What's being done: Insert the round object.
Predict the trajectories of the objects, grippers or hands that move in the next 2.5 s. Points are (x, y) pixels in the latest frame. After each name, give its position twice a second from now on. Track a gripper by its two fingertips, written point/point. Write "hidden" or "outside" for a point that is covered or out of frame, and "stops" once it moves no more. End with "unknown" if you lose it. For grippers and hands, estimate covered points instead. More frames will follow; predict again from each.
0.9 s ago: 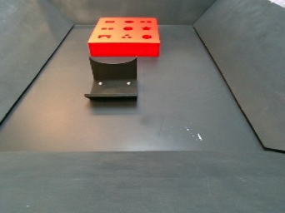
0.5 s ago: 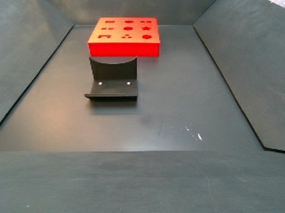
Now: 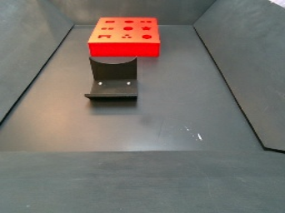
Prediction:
green cylinder peg: hidden (131, 3) (125, 8) (125, 11) (127, 14) (128, 18)
robot gripper: outside outside outside (120, 5)/(132, 5) (121, 9)/(133, 9) (122, 15)/(134, 15)

